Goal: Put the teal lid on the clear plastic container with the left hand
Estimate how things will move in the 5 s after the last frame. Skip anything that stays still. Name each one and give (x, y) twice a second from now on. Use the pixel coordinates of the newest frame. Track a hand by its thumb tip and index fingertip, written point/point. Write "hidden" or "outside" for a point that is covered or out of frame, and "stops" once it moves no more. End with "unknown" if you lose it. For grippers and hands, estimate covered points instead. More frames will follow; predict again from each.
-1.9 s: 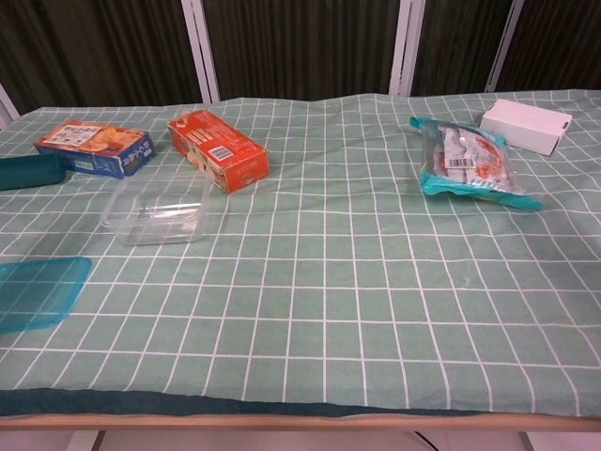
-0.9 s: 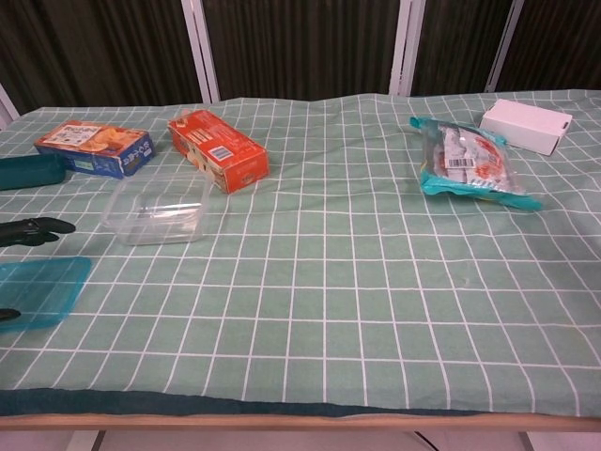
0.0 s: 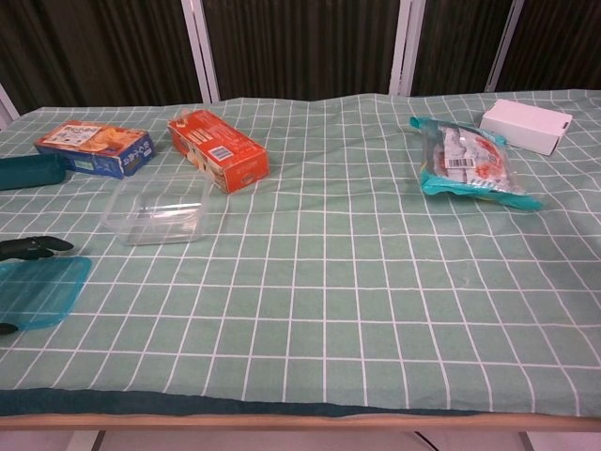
teal plastic lid: (19, 295) (17, 292) (14, 289) (10, 284) (16, 240) (61, 182) (120, 180) (135, 191) (140, 195) (145, 196) (151, 196)
left robot hand: (18, 329)/(74, 246) (19, 328)/(73, 247) (20, 324)/(69, 241) (15, 320)/(64, 253) (16, 277)/(66, 210) (63, 215)/(106, 155) (130, 205)/(160, 158) (147, 216)/(174, 170) (150, 221)/(177, 175) (154, 222)/(181, 176) (161, 222)/(189, 176)

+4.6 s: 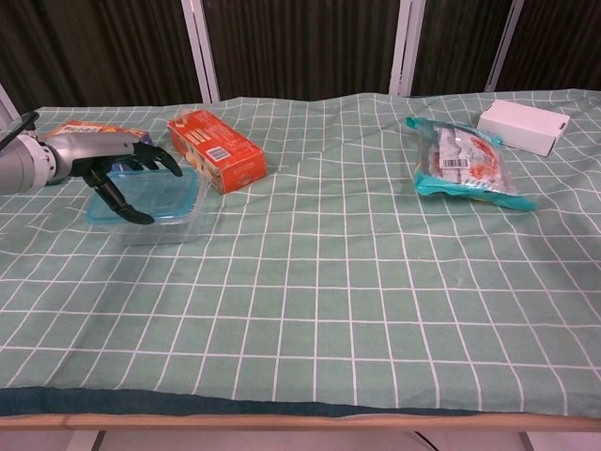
left robot hand: (154, 221)/(181, 175) (162, 222)/(191, 177) (161, 223)/(190, 179) (159, 224)/(188, 179) (157, 227)/(187, 174) (156, 225)/(189, 165) (140, 226)/(178, 156) (111, 235)/(158, 156) (84, 264)/(133, 184) (79, 272)/(129, 191) (83, 264)/(133, 183)

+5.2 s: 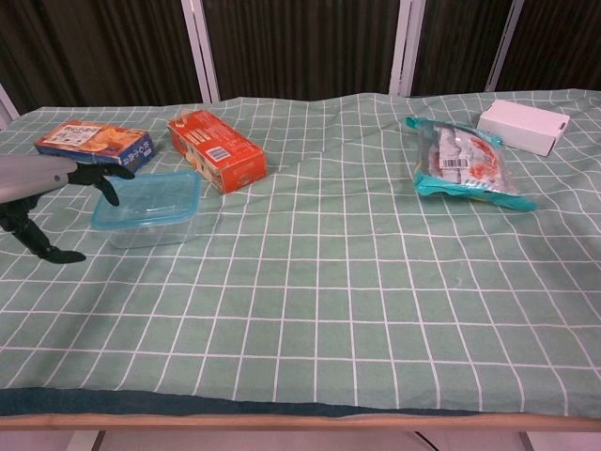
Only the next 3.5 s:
left robot hand: (86, 257)/(135, 177) (98, 223)/(137, 149) (105, 216)/(140, 155) (105, 221)/(140, 162) (108, 218)/(144, 166) (108, 215)/(144, 170) (106, 218)/(143, 175) (118, 181)/(156, 113)

